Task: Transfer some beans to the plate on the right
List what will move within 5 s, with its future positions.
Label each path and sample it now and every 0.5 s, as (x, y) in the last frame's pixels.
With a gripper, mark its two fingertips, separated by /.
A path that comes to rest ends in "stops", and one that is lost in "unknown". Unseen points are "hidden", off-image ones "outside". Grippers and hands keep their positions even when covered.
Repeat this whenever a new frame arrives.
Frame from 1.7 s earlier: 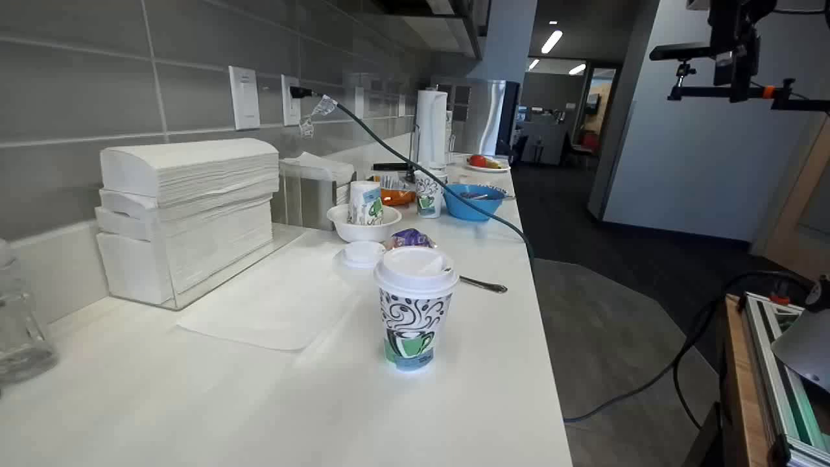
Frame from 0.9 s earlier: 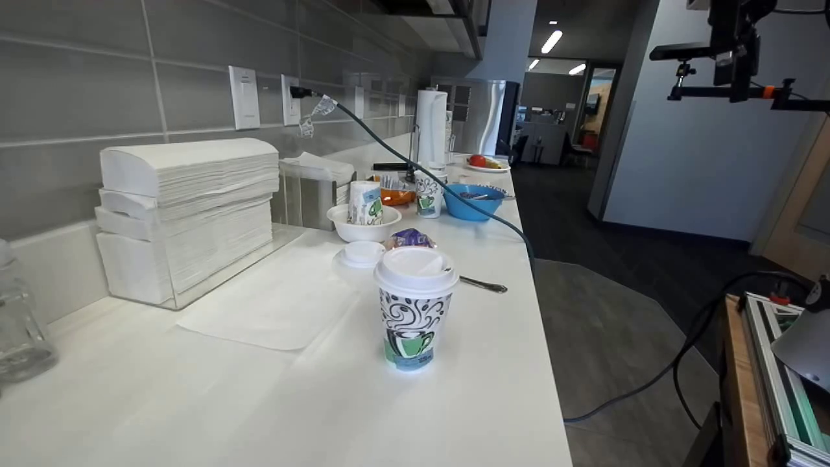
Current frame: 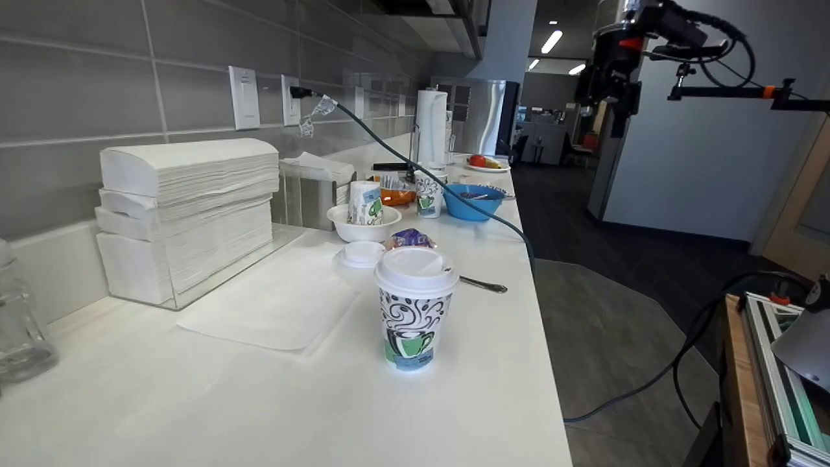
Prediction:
gripper: (615, 139)/(588, 134) (570, 161)/(537, 157) (549, 168)/(516, 164) (544, 174)/(510, 170) (529, 189)/(497, 185) (525, 200)/(494, 197) (518, 205)/(492, 203) (509, 203)/(493, 202) (504, 201)/(494, 200) stops

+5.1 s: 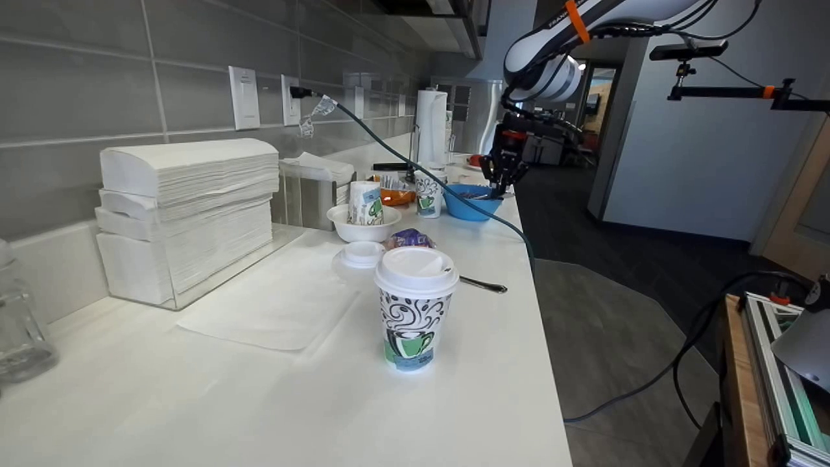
metal serving spoon: (488, 197) (484, 194) (481, 191) (479, 187) (481, 183) (484, 176) (491, 170) (498, 167) (492, 169) (483, 173) (475, 170)
gripper: (500, 200)/(495, 199) (496, 192)/(492, 191) (493, 190)/(489, 189) (488, 186)/(483, 185) (488, 185)/(483, 185) (490, 177)/(485, 176) (497, 168)/(492, 167) (505, 165)/(501, 164) (496, 169)/(491, 168) (487, 172)/(482, 170) (480, 168)/(476, 166)

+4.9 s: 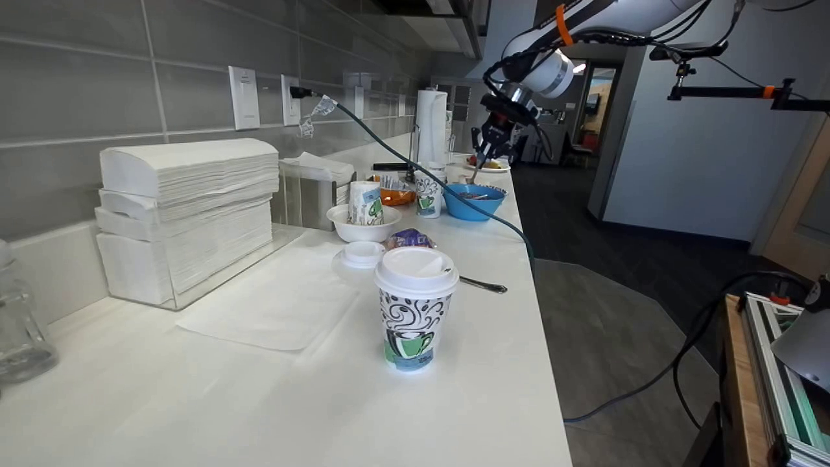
metal serving spoon: (476, 170) (470, 167) (471, 166) (473, 164) (478, 158) (481, 159) (493, 168) (511, 174) (507, 177) (503, 181) (495, 184)
gripper: (480, 168)/(476, 166) (476, 164)/(473, 161) (483, 162)/(479, 159) (486, 155)/(483, 151) (492, 151)/(490, 148) (492, 149)/(488, 145) (505, 164)/(501, 162) (523, 169)/(518, 168) (518, 172)/(513, 171) (508, 179)/(503, 179) (500, 189)/(495, 188)

